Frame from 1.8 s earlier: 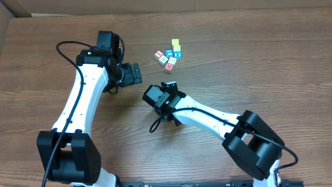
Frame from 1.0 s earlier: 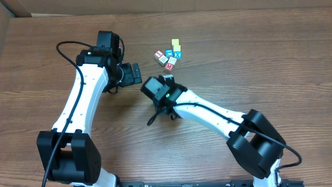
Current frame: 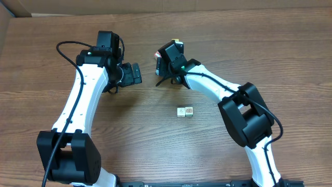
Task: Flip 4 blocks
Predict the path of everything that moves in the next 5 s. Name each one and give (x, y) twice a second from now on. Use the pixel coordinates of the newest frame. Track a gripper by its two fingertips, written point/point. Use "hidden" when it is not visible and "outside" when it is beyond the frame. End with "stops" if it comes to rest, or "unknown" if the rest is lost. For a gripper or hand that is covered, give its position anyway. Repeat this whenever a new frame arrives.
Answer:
yellow block: (175, 43) (177, 36) stops
robot's left gripper: (115, 86)/(139, 80) (115, 86)/(139, 80) (115, 86)/(139, 80) (115, 86)/(139, 80) (115, 86)/(139, 80) (115, 86)/(139, 80) (115, 80)/(139, 74) (141, 97)/(142, 97) (155, 116)/(155, 116) (158, 117)/(158, 117) (161, 112)/(161, 112)
robot's right gripper: (160, 65)/(176, 67) (174, 68)/(180, 69) (175, 84)/(181, 84) (162, 109)/(168, 108) (163, 109)/(172, 108) (165, 107)/(180, 106) (214, 72)/(238, 80) (251, 68)/(273, 83) stops

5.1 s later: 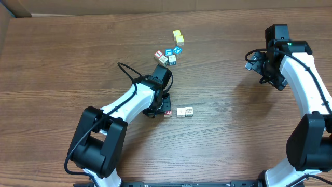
robot's left gripper: (161, 111)/(161, 111) (164, 112)/(164, 112) (166, 113)/(166, 113) (167, 114)/(167, 114) (160, 111)/(160, 111) (160, 91)/(162, 91) (160, 66)/(160, 66) (148, 33)/(148, 33) (152, 30)/(162, 28) (167, 48)/(172, 48) (171, 58)/(180, 58)

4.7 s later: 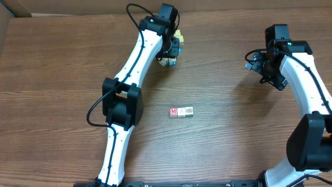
white block with blue side: (172, 60) (172, 60) hidden hidden hidden hidden (159, 102) (156, 113) stops
robot's left gripper: (166, 55)/(174, 56) (172, 57)/(181, 57) (171, 60)/(179, 60) (171, 60)/(178, 60) (170, 66)/(173, 66) (162, 81)/(167, 81) (153, 89)/(170, 91) (157, 89)/(158, 89) (145, 103)/(145, 103) (136, 111)/(136, 111) (147, 112)/(148, 112)

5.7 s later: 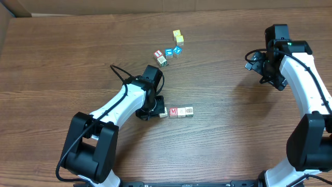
robot's left gripper: (156, 115)/(156, 114) (156, 111)/(156, 111) (158, 111)/(158, 111) (160, 111)/(160, 111) (164, 97)/(164, 97) (168, 102)/(168, 102) (166, 104)/(166, 104) (166, 106)/(166, 106) (166, 106)/(166, 106) (166, 104)/(166, 104) (155, 95)/(155, 95)

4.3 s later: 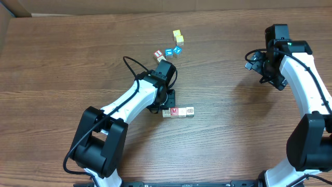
robot's left gripper: (166, 106)/(167, 106) (164, 89)/(164, 89) (143, 103)/(143, 103) (146, 108)/(146, 108) (147, 109)/(147, 109) (152, 109)/(153, 109) (152, 111)/(152, 111) (154, 113)/(154, 113) (154, 115)/(154, 115) (158, 116)/(158, 116) (158, 115)/(158, 115)
robot's right gripper: (252, 68)/(275, 83) (252, 68)/(275, 83) (252, 68)/(275, 83) (239, 65)/(250, 75) (234, 86)/(234, 86) (210, 99)/(210, 99) (209, 106)/(209, 106) (205, 108)/(205, 108) (204, 110)/(204, 110) (202, 108)/(202, 108) (201, 109)/(201, 110)

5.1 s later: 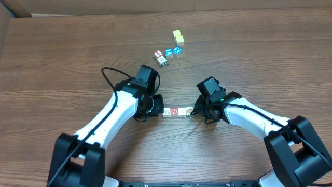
white block with green side: (190, 112) (190, 112) (190, 112) (190, 112) (190, 112) (190, 112) (191, 112) (191, 112) (190, 114) (186, 117) (183, 120)
robot's left gripper: (158, 113)/(158, 113) (158, 114)/(158, 114) (158, 113)/(158, 113) (159, 112)/(159, 112) (158, 113)/(158, 113) (158, 115)/(158, 115) (161, 112)/(161, 112) (162, 112)/(162, 112) (161, 111)/(161, 111) (161, 105)/(161, 105) (161, 101)/(161, 101)
robot's right gripper: (201, 109)/(201, 109) (201, 109)/(201, 109) (200, 109)/(200, 109) (200, 109)/(200, 109) (198, 109)/(198, 109) (198, 109)/(198, 109) (197, 109)/(197, 109) (196, 110)/(196, 110) (195, 111)/(195, 111) (193, 114)/(193, 114) (190, 119)/(190, 119)

